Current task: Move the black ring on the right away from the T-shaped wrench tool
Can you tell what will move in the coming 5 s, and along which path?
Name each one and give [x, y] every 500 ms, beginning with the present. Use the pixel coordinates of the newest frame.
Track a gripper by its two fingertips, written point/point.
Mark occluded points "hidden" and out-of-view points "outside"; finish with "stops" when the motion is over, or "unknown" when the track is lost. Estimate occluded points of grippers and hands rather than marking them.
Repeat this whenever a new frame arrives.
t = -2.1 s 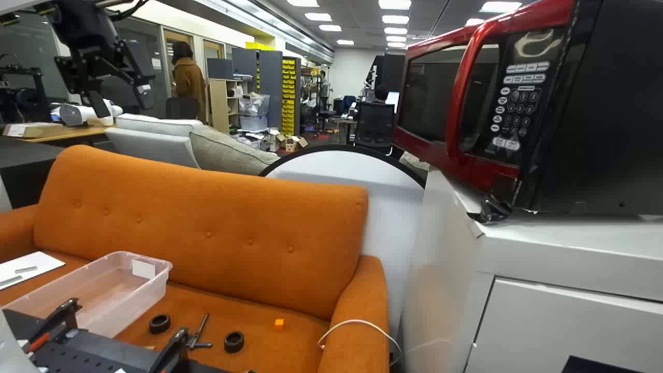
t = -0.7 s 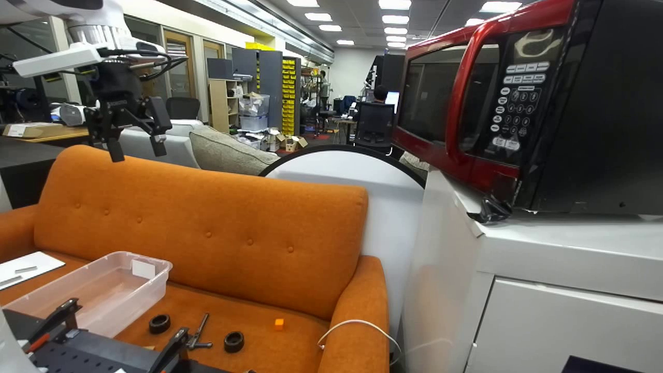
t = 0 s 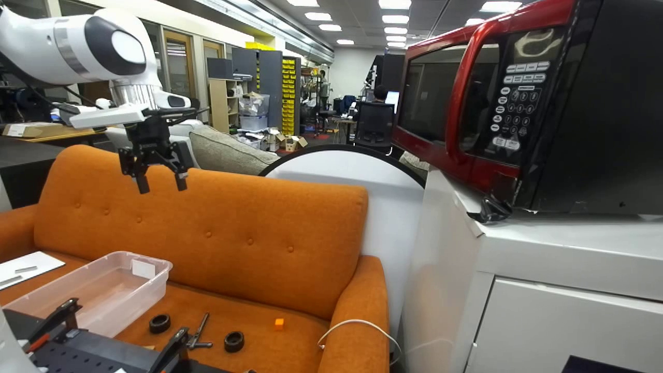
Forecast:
gripper: [182, 190]/[147, 192] [185, 201]/[152, 202] [185, 202]/[152, 204] [200, 228]/[173, 222] [208, 240]/[182, 234] [207, 241]/[182, 235] [207, 260]/[184, 250] [210, 292]/[189, 280] [212, 290]/[191, 279] [227, 303]/[207, 291] [234, 327]/[217, 313]

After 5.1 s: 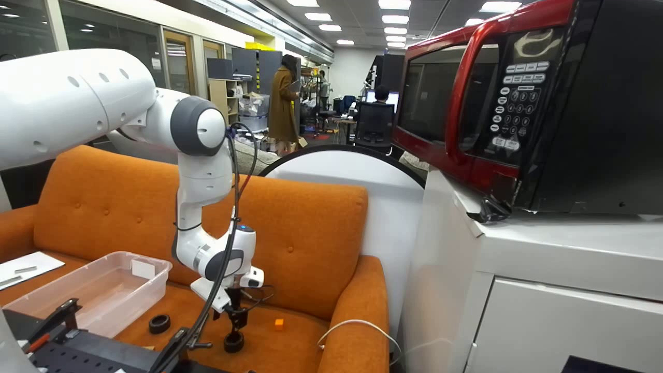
black ring: [234, 342] [234, 342] [235, 342] [238, 340] [245, 337] [252, 334] [256, 337] [258, 344] [261, 351] [264, 354] [268, 355]
gripper: [233, 332]/[217, 318] [236, 339]/[220, 324] [236, 338]/[227, 329] [235, 335]/[232, 333] [239, 331]/[237, 328] [254, 326]/[253, 323] [253, 327]/[252, 324] [256, 329]/[256, 326] [262, 343]/[264, 339] [262, 342]/[263, 338] [272, 349]/[275, 345]

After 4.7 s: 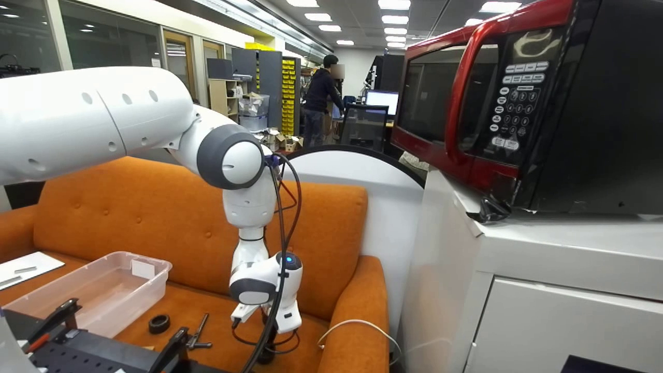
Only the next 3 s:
black ring: [265, 355] [271, 355] [276, 362] [276, 366] stops
gripper: [267, 346]/[269, 342] [275, 346]/[279, 342] [280, 356]/[284, 353] [279, 359]/[284, 356] [272, 358]/[290, 345] [267, 355]/[289, 336] [265, 356]/[286, 335]

